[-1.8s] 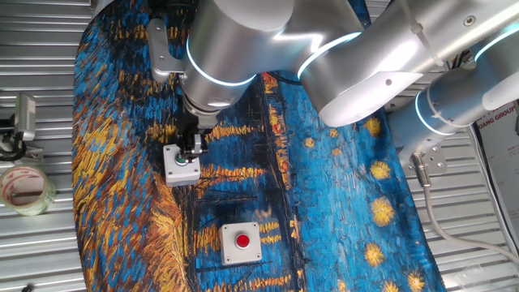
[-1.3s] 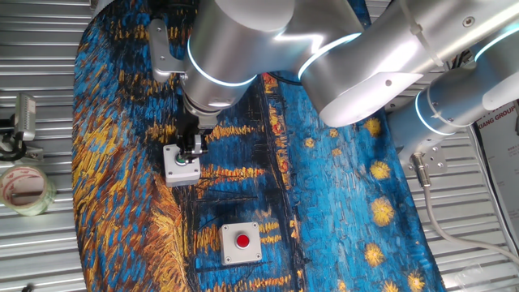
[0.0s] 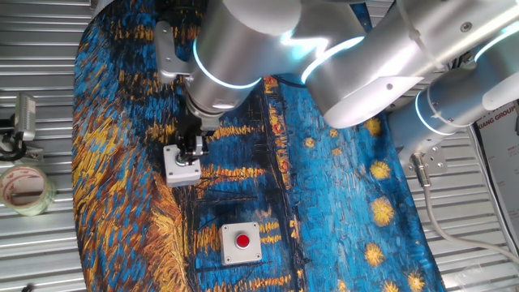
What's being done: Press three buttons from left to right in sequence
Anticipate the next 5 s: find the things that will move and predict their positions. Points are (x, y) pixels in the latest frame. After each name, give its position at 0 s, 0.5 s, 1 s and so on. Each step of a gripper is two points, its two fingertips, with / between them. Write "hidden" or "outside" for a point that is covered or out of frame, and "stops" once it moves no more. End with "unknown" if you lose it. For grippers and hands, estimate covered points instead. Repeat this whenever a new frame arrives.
gripper: (183, 156)/(180, 139) (181, 155)/(178, 139) (181, 154)/(179, 137) (184, 148)/(182, 131) (188, 148)/(186, 131) (195, 150)/(193, 133) stops

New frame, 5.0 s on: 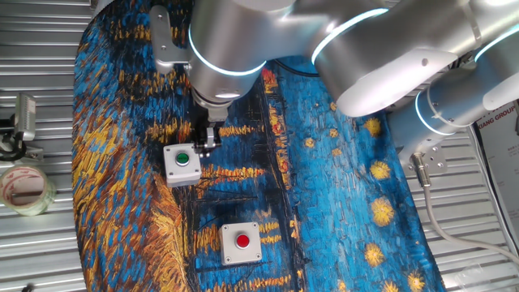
gripper: (198, 147)/(195, 130) (199, 146)/(196, 128) (199, 146)/(196, 129) (201, 146)/(196, 129) (202, 145)/(194, 130) (201, 146)/(192, 131) (201, 146)/(193, 129) (201, 146)/(193, 130) (207, 145)/(199, 130) (213, 156)/(205, 140) (219, 170)/(213, 153)

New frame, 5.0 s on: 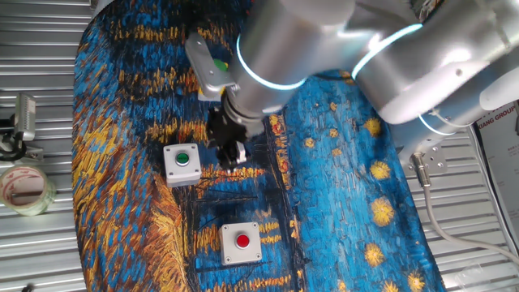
gripper: (218, 167)/(212, 150) (225, 180)/(220, 162) (230, 193)/(225, 174) (232, 202)/(228, 183) stops

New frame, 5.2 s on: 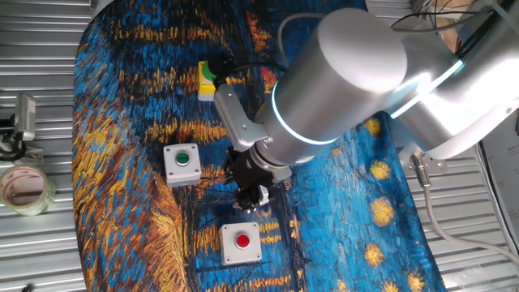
gripper: (237, 202)/(229, 184) (243, 208)/(237, 189) (247, 220)/(242, 201) (246, 231)/(241, 211) (245, 236)/(240, 216) (245, 236)/(241, 217) (244, 239)/(240, 219) (243, 237)/(240, 222) (242, 234)/(240, 225) (242, 236)/(240, 226) (243, 242)/(239, 222)

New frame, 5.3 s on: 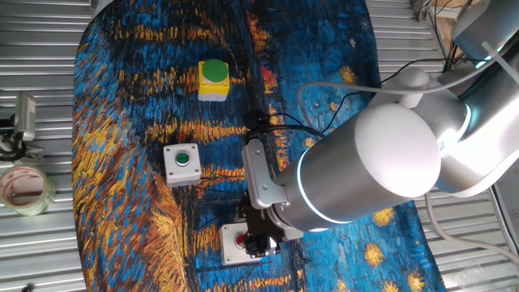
gripper: (243, 241)/(239, 222) (242, 241)/(238, 222) (243, 241)/(238, 222) (243, 238)/(239, 219) (242, 239)/(238, 220) (242, 239)/(238, 220) (241, 240)/(237, 221) (244, 238)/(240, 218) (250, 237)/(246, 216) (253, 237)/(249, 216) (256, 234)/(251, 213)

